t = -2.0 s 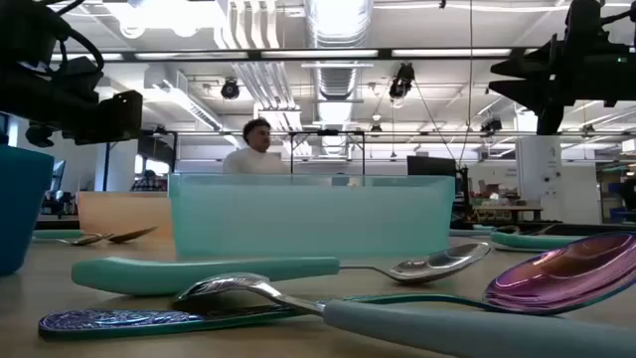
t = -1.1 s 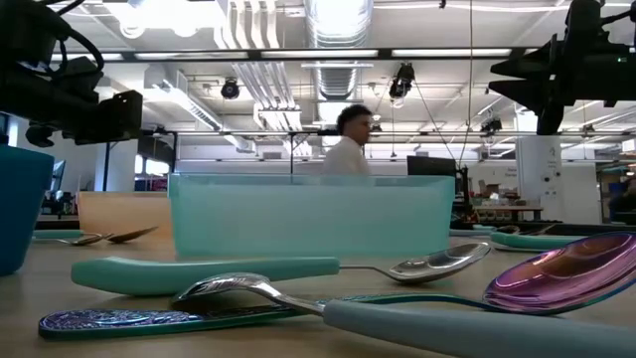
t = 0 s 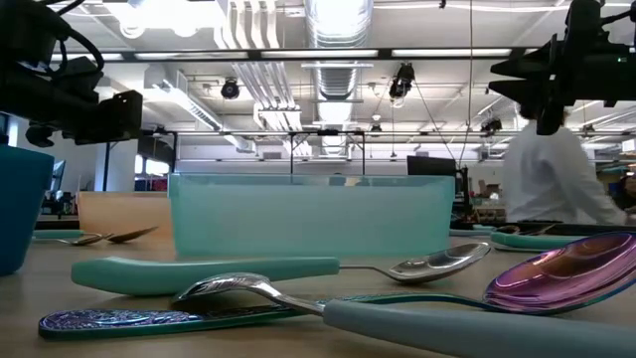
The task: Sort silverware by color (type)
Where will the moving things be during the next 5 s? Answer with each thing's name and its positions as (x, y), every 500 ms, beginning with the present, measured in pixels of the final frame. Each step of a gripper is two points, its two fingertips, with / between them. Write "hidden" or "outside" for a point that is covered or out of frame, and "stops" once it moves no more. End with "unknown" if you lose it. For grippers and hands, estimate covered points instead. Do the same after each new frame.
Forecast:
robot's right gripper: (483, 88)/(483, 99) (483, 88)/(483, 99) (483, 87)/(483, 99) (483, 88)/(483, 99) (483, 87)/(483, 99) (483, 88)/(483, 99) (483, 88)/(483, 99) (483, 88)/(483, 99) (483, 88)/(483, 99) (483, 84)/(483, 96) (485, 54)/(484, 68)

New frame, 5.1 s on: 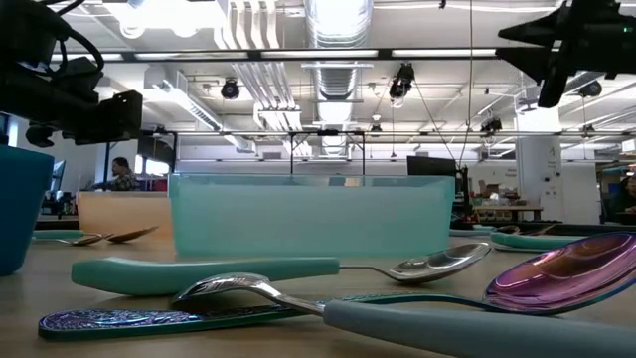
grey-handled spoon: (479, 233) (479, 233) (479, 233) (479, 233) (479, 233) (479, 233) (479, 233) (479, 233) (479, 233) (461, 190) (419, 152)
robot's right gripper: (484, 50)/(483, 63) (468, 33)/(468, 44) (459, 83)/(466, 89) (474, 140)/(484, 143) (472, 193)/(483, 195) (471, 217)/(483, 216) (480, 237)/(491, 234) (492, 253)/(497, 251) (482, 237)/(483, 237) (439, 181)/(440, 181) (414, 149)/(414, 150)

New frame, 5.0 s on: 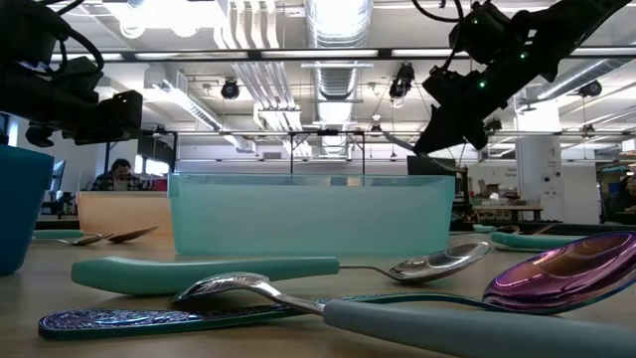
grey-handled spoon: (419, 152) (399, 117) (394, 106) (387, 91) (375, 65) (370, 67) (364, 64) (359, 65) (359, 62) (357, 58) (357, 54)
robot's left gripper: (130, 137)/(139, 136) (130, 136)/(139, 135) (132, 136)/(141, 134) (184, 75)/(184, 64) (230, 84)/(232, 76) (289, 59)/(291, 50) (320, 53)/(323, 43) (335, 37)/(337, 27) (334, 42)/(335, 32) (350, 19)/(349, 7) (342, 40)/(342, 29)
robot's right gripper: (414, 149)/(414, 150) (390, 115)/(391, 116) (388, 111)/(389, 112) (378, 83)/(378, 85) (366, 69)/(366, 71) (363, 64)/(363, 66) (356, 66)/(356, 68) (351, 66)/(351, 68) (352, 58)/(352, 60) (353, 52)/(353, 54) (354, 49)/(353, 51)

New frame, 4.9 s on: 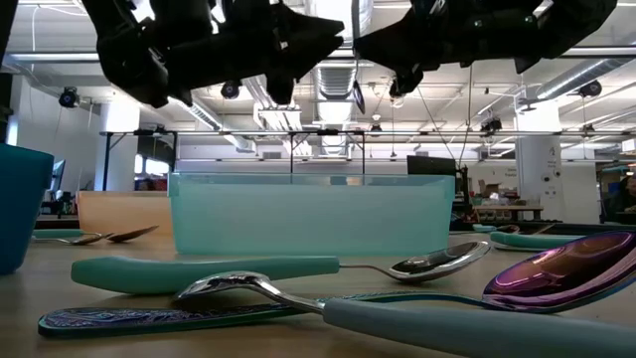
grey-handled spoon: (357, 54) (357, 57) (357, 57) (316, 90) (276, 124) (251, 144) hidden hidden hidden hidden hidden
robot's left gripper: (342, 40)/(342, 29) (355, 36)/(356, 25) (361, 31)/(361, 27) (360, 45)/(360, 42) (311, 124)/(312, 123) (224, 143)/(225, 144) (197, 177)/(200, 180) (208, 178)/(213, 180) (250, 156)/(255, 156) (250, 156)/(255, 156) (257, 156)/(262, 155)
robot's right gripper: (354, 48)/(353, 50) (353, 52)/(353, 53) (353, 53)/(353, 54) (356, 67)/(356, 75) (365, 85)/(365, 97) (375, 120)/(379, 126) (403, 155)/(409, 155) (436, 181)/(445, 179) (476, 203)/(488, 201) (496, 236)/(509, 232) (501, 242)/(503, 241)

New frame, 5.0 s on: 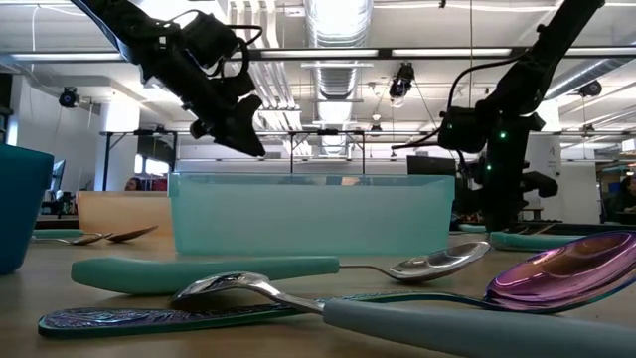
teal-handled spoon: (494, 229) (477, 215) (409, 155) (396, 136) (391, 123) (388, 114) (388, 109) (388, 100) (392, 78) (394, 71) (381, 150)
robot's left gripper: (257, 156)/(262, 155) (286, 128)/(289, 124) (317, 122)/(319, 116) (340, 125)/(341, 117) (344, 120)/(345, 104) (347, 107)/(347, 91) (349, 89)/(349, 80) (349, 81)/(348, 74) (349, 74)/(347, 66) (344, 71)/(341, 62) (335, 132)/(334, 125)
robot's right gripper: (501, 242)/(503, 241) (474, 213)/(476, 212) (405, 154)/(406, 155) (394, 139)/(394, 140) (387, 125)/(387, 125) (386, 118)/(386, 119) (385, 115)/(385, 116) (382, 104)/(382, 110) (415, 79)/(414, 89) (417, 121)/(418, 126) (462, 174)/(469, 172)

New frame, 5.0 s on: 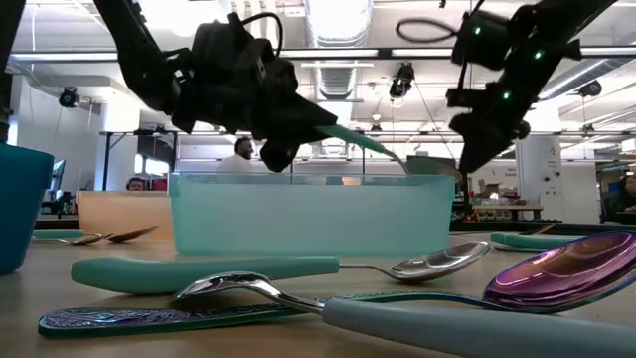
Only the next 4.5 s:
teal-handled spoon: (381, 150) (327, 174) hidden hidden hidden hidden hidden hidden hidden hidden
iridescent metal spoon: (515, 233) (515, 233) (515, 233) (514, 233) (503, 226) (452, 190) (402, 132) (381, 99) (378, 93) (376, 90)
robot's left gripper: (335, 132)/(334, 125) (284, 169)/(284, 163) (277, 181)/(279, 155) (278, 179)/(282, 152) (286, 179)/(293, 150) (331, 141)/(334, 112) (338, 99)/(345, 79) (337, 72)/(343, 50) (337, 60)/(340, 51) (338, 55)/(338, 55)
robot's right gripper: (462, 174)/(469, 172) (477, 216)/(482, 211) (485, 227)/(490, 221) (492, 234)/(497, 230) (495, 237)/(495, 237) (462, 201)/(463, 201) (380, 110)/(380, 110) (370, 93)/(370, 94) stops

